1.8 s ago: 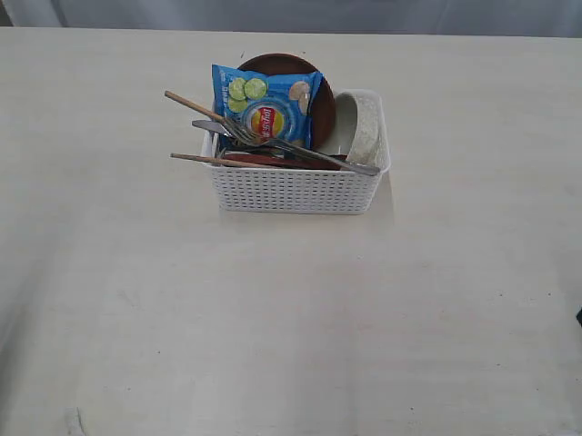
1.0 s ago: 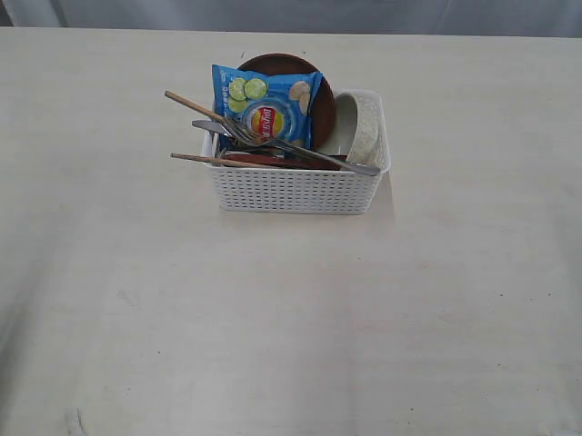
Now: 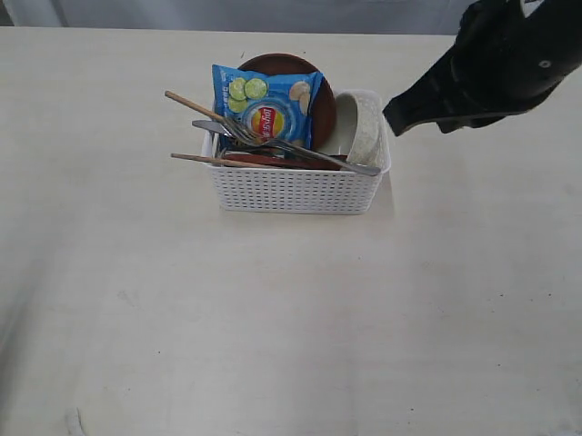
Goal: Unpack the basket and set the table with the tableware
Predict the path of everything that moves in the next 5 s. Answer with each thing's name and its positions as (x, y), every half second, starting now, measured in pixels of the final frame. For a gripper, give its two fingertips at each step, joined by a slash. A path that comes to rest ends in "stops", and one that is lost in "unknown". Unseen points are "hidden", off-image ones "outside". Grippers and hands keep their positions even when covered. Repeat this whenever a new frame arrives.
silver fork: (298, 150) (298, 150) (298, 150) (298, 150) (298, 150) (305, 135) (242, 132) (158, 234) (152, 265) (165, 272) (178, 271)
robot's right gripper: (445, 123)/(445, 123) (379, 94)/(379, 94) (301, 104)/(301, 104) (282, 141)/(302, 124) (282, 166)/(300, 150) (296, 150)/(298, 147) (249, 123)/(253, 121) (135, 233)/(141, 232) (147, 272)/(153, 272) (173, 262)/(178, 261) (178, 272)/(182, 272)

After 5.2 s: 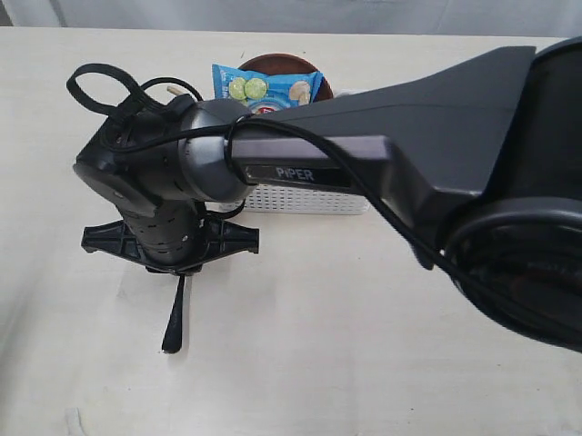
robot's right gripper: (182, 270)/(187, 270) (186, 266)/(192, 266) (174, 264)/(207, 264) (173, 235)/(210, 227) (242, 118)/(242, 118) (282, 87)/(282, 87) (262, 110)/(286, 85) (231, 143)/(252, 116) (222, 149)/(240, 120) (236, 133)/(239, 128) (242, 123)/(245, 117)

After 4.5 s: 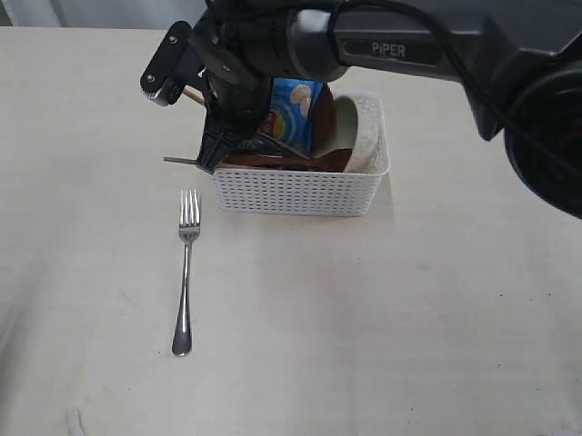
wooden chopstick: (243, 125) (244, 125) (246, 124) (247, 124) (249, 127) (249, 114) (278, 47) (562, 77) (567, 209) (560, 213) (552, 216)
robot's right gripper: (236, 133)/(239, 128) (242, 123)/(245, 117) (236, 117)/(240, 112) (242, 135)/(245, 129) (242, 135)/(245, 129) (237, 112)/(241, 106) (243, 13)/(248, 7) (556, 32)/(564, 32) (563, 177)/(570, 178) (533, 184)/(565, 190) (476, 69)/(497, 73)

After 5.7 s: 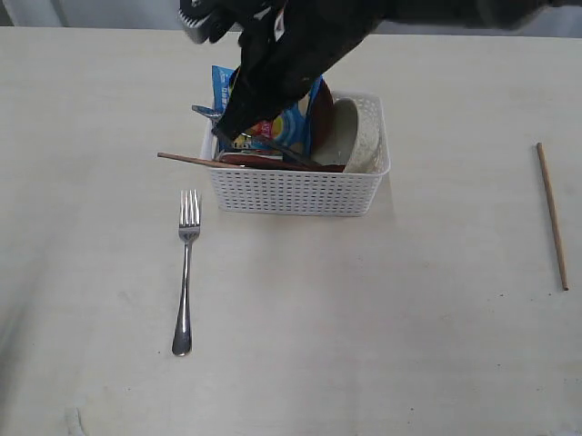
robot's left gripper: outside outside outside outside outside outside outside outside (56, 85)/(56, 85) (133, 97)/(165, 78) (180, 130)/(207, 114)
robot's right gripper: (241, 115)/(257, 96) (222, 142)/(235, 122) (214, 133)/(227, 112) (236, 140)/(251, 115) (236, 70)/(256, 42) outside outside (412, 39)/(412, 39) (439, 40)/(439, 40) (455, 67)/(455, 67) (454, 70)/(454, 70)

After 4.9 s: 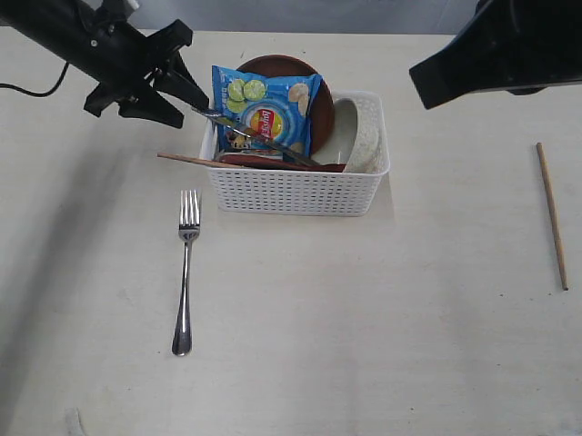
silver table knife: (260, 138) (260, 138) (259, 130) (245, 104) (230, 58) (209, 22) (184, 8) (159, 29) (101, 37) (87, 53) (100, 102)
robot's left gripper: (177, 126)/(205, 110) (188, 131)/(214, 116) (204, 120)/(207, 118) (187, 66)/(188, 66) (174, 22)/(175, 21) outside outside outside outside outside (65, 42)/(67, 42)

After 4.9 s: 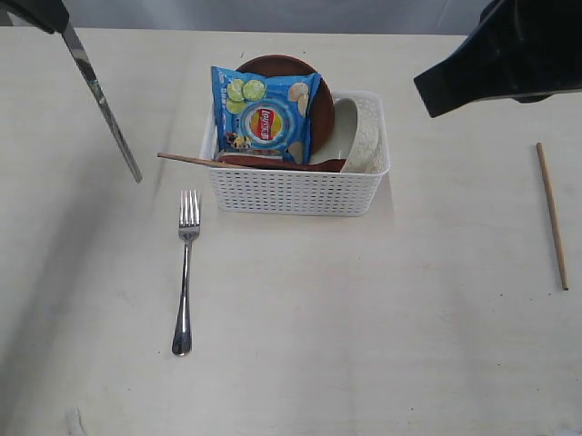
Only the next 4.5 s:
silver table knife: (98, 94) (109, 133) (121, 172) (123, 202) (123, 230) (129, 248) (140, 254) (145, 265) (142, 274) (141, 275)
robot's left gripper: (62, 28)/(64, 27) (86, 51)/(87, 51) (83, 106)/(84, 106) (73, 143)/(74, 143) (105, 160)/(106, 160) (134, 171)/(135, 171) (155, 187)/(156, 186) (157, 194)/(158, 193) (149, 207)/(162, 203) (134, 187)/(155, 182)

